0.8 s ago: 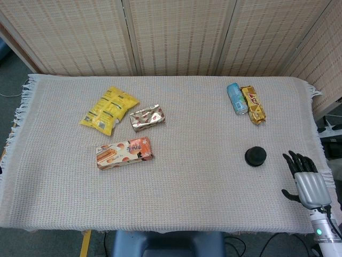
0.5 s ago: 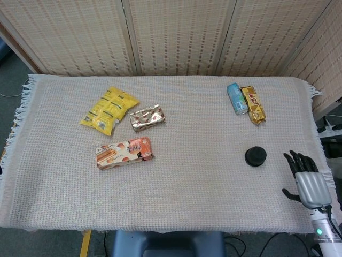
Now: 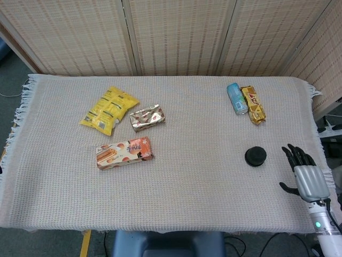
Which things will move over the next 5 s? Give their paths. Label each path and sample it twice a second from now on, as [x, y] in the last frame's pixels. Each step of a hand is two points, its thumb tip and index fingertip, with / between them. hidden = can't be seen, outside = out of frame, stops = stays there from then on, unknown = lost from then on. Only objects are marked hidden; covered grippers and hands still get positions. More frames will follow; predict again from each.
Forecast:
black dice cup cover: [256, 156] [256, 156] [256, 156] [256, 156] [256, 156] [258, 153] [249, 149] [251, 146] [266, 145] [247, 147] [252, 152]
black round dice cup base: [254, 156] [254, 156] [254, 156] [254, 156] [254, 156] [257, 154] [247, 149] [249, 146] [265, 145] [245, 147] [250, 152]
right robot hand: [280, 183]/[282, 147] [273, 173]/[276, 140] [259, 170]/[258, 139] [256, 167]/[255, 138] [254, 167]/[253, 143] [256, 164]/[255, 143] [246, 160]/[245, 138] [248, 157]/[248, 134] [263, 157]/[265, 134] [243, 157]/[244, 135] [249, 162]/[249, 141]

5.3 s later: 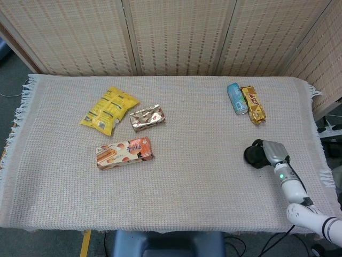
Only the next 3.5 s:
black dice cup cover: [255, 155] [252, 156] [252, 156] [252, 156] [252, 156] [252, 155] [252, 154] [269, 165]
right robot hand: [253, 165]/[252, 145] [250, 166]/[250, 146] [252, 168]/[250, 146] [254, 166]/[250, 139] [254, 166]/[249, 140] [253, 164]/[250, 144] [253, 163]/[251, 144] [269, 175]/[267, 155]

